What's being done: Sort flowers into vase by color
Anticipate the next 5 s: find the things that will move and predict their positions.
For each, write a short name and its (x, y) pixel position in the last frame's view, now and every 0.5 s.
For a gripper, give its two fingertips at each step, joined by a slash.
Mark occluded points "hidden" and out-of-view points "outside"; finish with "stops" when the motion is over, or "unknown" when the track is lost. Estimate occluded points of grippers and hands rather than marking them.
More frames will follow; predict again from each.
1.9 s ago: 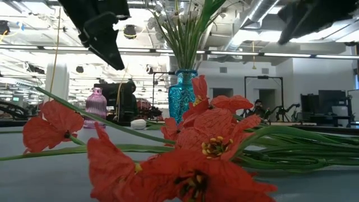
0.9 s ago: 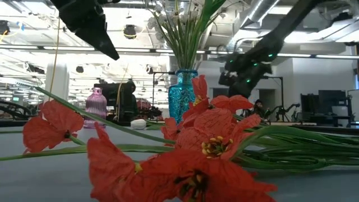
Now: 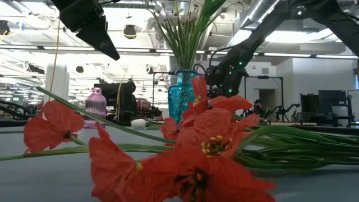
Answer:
pale blue tulip: (178, 125) (202, 114) (225, 105) (261, 114) (255, 126) (255, 126) (255, 126) (247, 125) (228, 95) hidden hidden
robot's left gripper: (119, 58)/(119, 59) (116, 54)/(115, 55) (114, 45)/(113, 45) (115, 43)/(115, 43) (116, 40)/(116, 40) (117, 40)/(116, 40) (116, 41)/(115, 40) (116, 41)/(116, 40) (116, 41)/(115, 40) (116, 41)/(115, 41) (129, 25)/(126, 20)
robot's right gripper: (225, 136)/(224, 136) (238, 112)/(238, 112) (255, 92)/(255, 92) (294, 107)/(294, 107) (301, 121)/(301, 121) (278, 110)/(279, 111) (247, 129)/(250, 129) (247, 140)/(249, 139) (245, 114)/(245, 114) (239, 42)/(239, 42) outside

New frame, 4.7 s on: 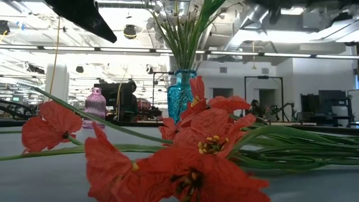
pale blue tulip: hidden hidden (305, 19) (236, 25) (221, 25) (216, 26) (209, 29) (208, 28) (212, 20) (225, 30) (225, 30)
robot's left gripper: (117, 40)/(116, 40) outside outside outside outside outside outside outside outside outside (160, 3)/outside
robot's right gripper: outside outside outside outside outside (206, 7)/(201, 15) (198, 18)/(190, 32) (196, 27)/(196, 28) outside outside outside

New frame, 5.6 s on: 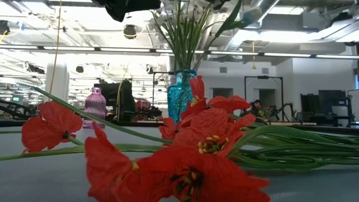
pale blue tulip: (225, 30) (225, 30) (225, 30) (229, 33) (233, 36) (236, 38) (237, 36) (236, 32) (235, 28) (234, 25) (234, 25)
robot's left gripper: (160, 4)/outside (159, 8)/(157, 0) (158, 8)/(157, 1) (158, 10)/(156, 2) (157, 11)/(155, 3) (157, 11)/(156, 3) (157, 11)/(156, 3) (157, 11)/(155, 2) (156, 11)/(153, 3) (150, 7)/outside (150, 12)/(147, 3)
robot's right gripper: outside outside outside (176, 23)/(176, 24) (177, 40)/(177, 40) (178, 44)/(179, 46) (188, 33)/(190, 40) outside/(196, 8) outside outside outside

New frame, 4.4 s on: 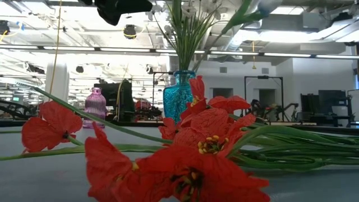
pale blue tulip: (234, 25) (234, 25) (234, 25) (234, 25) (234, 25) (230, 24) (222, 23) (214, 25) stops
robot's left gripper: (151, 7)/outside (150, 10)/(146, 2) (150, 12)/(147, 4) (152, 15)/(150, 7) (155, 16)/(152, 9) (154, 17)/(151, 10) (153, 18)/(151, 11) (153, 18)/(151, 11) (153, 18)/(151, 11) (153, 18)/(151, 10) (151, 18)/(146, 10)
robot's right gripper: outside outside (310, 9)/(292, 28) (264, 34)/(258, 45) (241, 37)/(237, 47) (215, 36)/(215, 43) (211, 31)/(211, 34) (197, 46)/(198, 47) (197, 55)/(198, 57) (215, 59)/(213, 68) (281, 54)/(257, 64)

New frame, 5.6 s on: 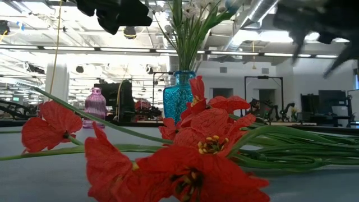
bunch of small red flowers: hidden hidden hidden (343, 80) hidden (239, 11) (226, 14) (210, 17) (201, 14) (150, 2) (125, 6)
robot's left gripper: (151, 22)/(148, 14) (151, 25)/(151, 17) (152, 23)/(152, 15) (153, 21)/(153, 13) (168, 4)/outside outside outside outside outside outside outside
robot's right gripper: (326, 77)/(293, 66) outside/(353, 121) outside (341, 104)/(338, 103) outside outside outside outside outside outside outside

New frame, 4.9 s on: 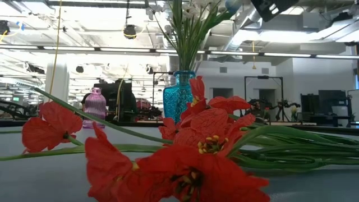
bunch of small red flowers: (128, 4) (120, 13) (108, 22) (103, 27) (105, 30) (102, 43) (99, 55) (103, 58) stops
robot's left gripper: outside (123, 38)/(123, 38) (102, 49)/(102, 49) (100, 55)/(100, 55) (102, 60)/(102, 60) (99, 75)/(99, 75) (97, 80)/(101, 80) (97, 80)/(101, 79) (86, 81)/(90, 79) (73, 87)/(76, 82) (64, 79)/(65, 72)

